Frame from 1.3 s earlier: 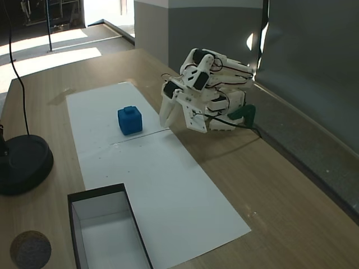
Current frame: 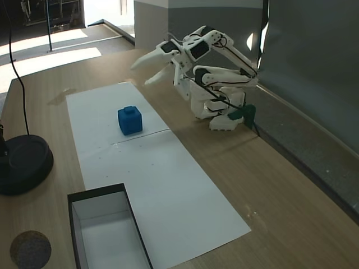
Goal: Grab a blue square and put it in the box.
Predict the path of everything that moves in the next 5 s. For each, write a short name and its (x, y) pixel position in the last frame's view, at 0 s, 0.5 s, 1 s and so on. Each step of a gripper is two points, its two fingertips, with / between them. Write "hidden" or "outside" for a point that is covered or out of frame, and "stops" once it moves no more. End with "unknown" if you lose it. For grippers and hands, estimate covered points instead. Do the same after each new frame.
blue cube: (130, 120) (130, 120) (130, 120) (121, 130) (106, 146) (95, 160) (102, 168) (109, 177) (112, 212) (115, 248) (115, 248)
gripper: (143, 84)/(132, 71) (145, 101)/(116, 99) (142, 118)/(115, 124) (121, 118)/(110, 119) (129, 107)/(123, 99) (98, 180)/(86, 179) (112, 196)/(94, 201) (115, 183)/(95, 188) (118, 179)/(99, 184) (122, 52)/(122, 52) (155, 46)/(155, 46)

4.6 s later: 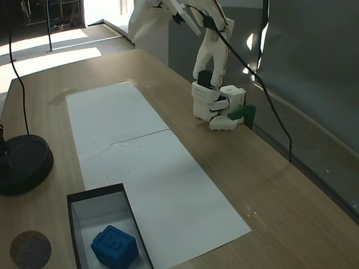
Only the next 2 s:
gripper: (130, 42)/(130, 42) (155, 50)/(155, 50) (143, 65)/(143, 65) (136, 85)/(136, 85) (142, 116)/(142, 116)

